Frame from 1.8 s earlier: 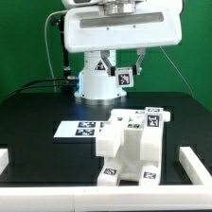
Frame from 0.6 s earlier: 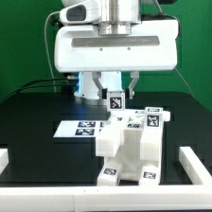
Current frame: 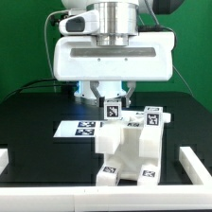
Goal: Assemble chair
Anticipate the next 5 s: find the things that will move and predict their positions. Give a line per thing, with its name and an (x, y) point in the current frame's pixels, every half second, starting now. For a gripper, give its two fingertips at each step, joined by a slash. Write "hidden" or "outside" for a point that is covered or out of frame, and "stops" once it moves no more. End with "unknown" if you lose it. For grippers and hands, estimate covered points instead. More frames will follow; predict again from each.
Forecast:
white cube nut: (113, 109) (114, 112) (113, 114) (113, 114) (113, 114) (113, 114) (110, 114) (110, 114) (113, 115) (115, 116) (114, 117)
white chair assembly: (131, 145) (132, 146) (132, 146) (132, 146) (132, 146) (132, 146) (130, 146) (130, 146) (134, 147) (136, 147) (136, 147)
gripper: (104, 107)/(121, 107) (106, 110)/(122, 110) (103, 111)/(123, 111) (94, 111)/(131, 111) (93, 108)/(131, 108) (94, 111)/(125, 111) (101, 111)/(117, 111) (102, 111)/(118, 111) (108, 112)/(120, 114) (112, 112)/(119, 115) (105, 114)/(136, 116)

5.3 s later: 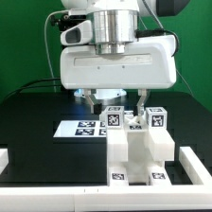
white cube nut: (114, 117) (113, 117) (115, 117) (116, 117) (116, 118) (116, 118) (116, 118) (117, 117) (119, 118) (123, 118) (123, 118)
white chair assembly: (136, 147) (135, 147) (137, 147) (137, 147) (137, 147) (137, 147) (137, 147) (138, 147) (141, 147) (144, 147) (144, 147)
gripper: (100, 114)/(135, 115) (107, 114)/(127, 115) (119, 114)/(128, 117) (127, 114)/(126, 118) (119, 113)/(134, 119) (112, 113)/(140, 116) (97, 121)/(135, 120) (108, 120)/(123, 121) (116, 120)/(125, 122) (122, 119)/(125, 123) (109, 119)/(138, 121)

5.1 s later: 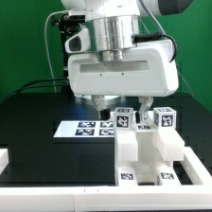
white cube nut: (123, 118) (123, 118) (123, 118) (126, 117) (130, 118) (130, 118) (130, 118) (130, 118) (133, 118) (137, 117) (139, 119)
white chair assembly: (144, 147) (144, 147) (145, 147) (148, 147) (150, 147) (150, 147) (150, 147) (151, 147) (155, 146) (160, 145) (160, 147)
gripper: (107, 120)/(138, 122) (106, 121)/(142, 122) (118, 121)/(130, 122) (129, 119)/(132, 123) (125, 119)/(134, 125) (118, 121)/(149, 124) (112, 122)/(148, 121) (123, 122)/(137, 122) (130, 120)/(136, 124) (139, 119)/(137, 124) (142, 116)/(138, 127)

